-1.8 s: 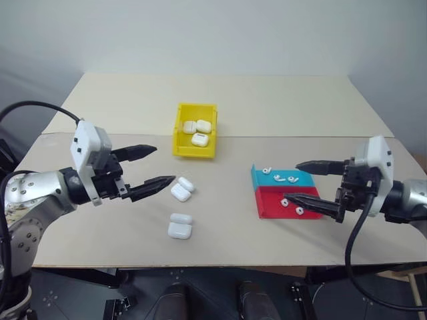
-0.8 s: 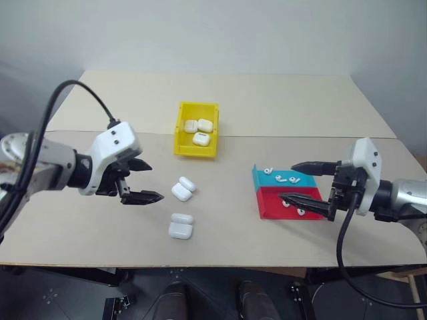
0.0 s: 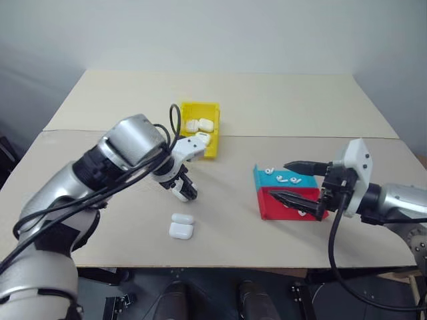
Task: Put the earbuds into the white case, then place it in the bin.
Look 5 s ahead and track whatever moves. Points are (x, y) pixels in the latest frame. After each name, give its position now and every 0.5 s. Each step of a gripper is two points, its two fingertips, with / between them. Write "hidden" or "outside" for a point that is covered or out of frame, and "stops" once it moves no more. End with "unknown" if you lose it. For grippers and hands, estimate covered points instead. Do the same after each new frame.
white earbud charging case: (185, 190) (185, 190) (181, 186) (193, 152) (209, 153) (217, 170) (220, 173) (221, 175) (221, 176) (221, 173) (227, 158)
white earbud: (288, 203) hidden hidden (290, 203) (288, 202) (286, 201) (286, 201) (286, 201) (286, 201) (282, 192) (262, 147)
white earbud: hidden hidden hidden (302, 201) (299, 201) (297, 200) hidden hidden hidden (311, 200) (310, 199)
left gripper: (176, 183)/(196, 197) (178, 185)/(193, 200) (170, 184)/(185, 199) (187, 151)/(202, 168) (208, 148)/(223, 174) (216, 161)/(229, 192) (220, 164)/(232, 195) (221, 166)/(233, 197) (220, 167)/(232, 199) (221, 165)/(233, 196) (227, 152)/(238, 180)
right gripper: (283, 166)/(268, 191) (282, 166)/(267, 191) (282, 165)/(266, 191) (294, 161)/(279, 189) (290, 172)/(290, 202) (281, 187)/(291, 212) (283, 194)/(290, 210) (285, 197)/(289, 208) (285, 198)/(289, 206) (281, 189)/(283, 196) (260, 143)/(258, 151)

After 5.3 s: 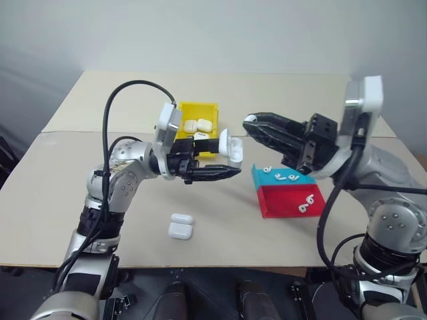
white earbud charging case: (231, 148) (234, 150) (234, 154) (222, 153) (217, 155) (213, 155) (209, 159) (206, 160) (203, 161) (201, 160) (201, 157)
white earbud: (250, 119) (239, 136) (240, 148) (227, 145) (222, 147) (218, 147) (213, 151) (210, 152) (206, 154) (205, 153) (205, 150)
left gripper: (231, 144)/(242, 171) (234, 145)/(244, 173) (234, 150)/(244, 177) (221, 148)/(232, 175) (216, 150)/(229, 176) (213, 151)/(227, 177) (208, 153)/(223, 180) (205, 154)/(220, 181) (202, 156)/(218, 182) (201, 156)/(216, 181) (200, 154)/(216, 179)
right gripper: (248, 115)/(243, 124) (239, 129)/(234, 140) (246, 133)/(237, 156) (278, 130)/(270, 153) (268, 153)/(276, 171) (263, 162)/(273, 175) (261, 164)/(270, 174) (259, 166)/(267, 173) (259, 167)/(264, 172) (259, 167)/(262, 172) (254, 162)/(257, 167)

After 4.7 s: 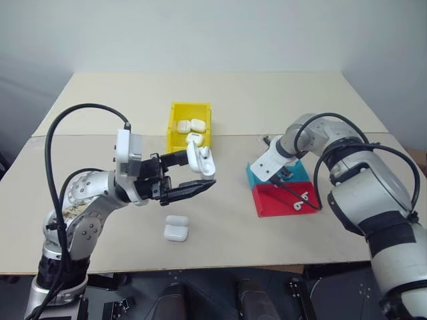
white earbud charging case: (201, 159) (200, 156) (202, 149) (211, 141) (221, 140) (224, 144) (226, 146) (239, 150) (252, 158) (244, 140) (216, 120)
white earbud: (204, 152) (205, 149) (208, 142) (217, 134) (226, 134) (229, 137) (231, 139) (243, 144) hidden hidden hidden
white earbud: hidden hidden (252, 146) (251, 131) (236, 132) (233, 142) (232, 149) (244, 155) hidden hidden hidden
white earbud: (305, 197) (305, 197) (307, 197) (310, 199) (310, 199) (310, 199) (310, 199) (310, 199) (312, 200) (316, 202) (317, 202)
white charging case with dark label: (195, 139) (195, 139) (195, 139) hidden hidden hidden (201, 139) hidden hidden (207, 139) (207, 139)
left gripper: (200, 155)/(216, 181) (200, 152)/(215, 179) (201, 145)/(216, 173) (210, 136)/(223, 164) (220, 136)/(232, 164) (224, 140)/(235, 166) (227, 142)/(237, 168) (239, 146)/(248, 171) (250, 150)/(259, 175) (239, 132)/(252, 154) (210, 117)/(225, 129)
right gripper: (259, 167)/(262, 172) (251, 158)/(253, 164) (252, 141)/(252, 149) (253, 124)/(248, 133) (238, 127)/(233, 135) (235, 136)/(230, 146) (237, 144)/(232, 158) (236, 134)/(233, 144) (231, 138)/(231, 141) (253, 119)/(254, 122) (263, 124)/(264, 127)

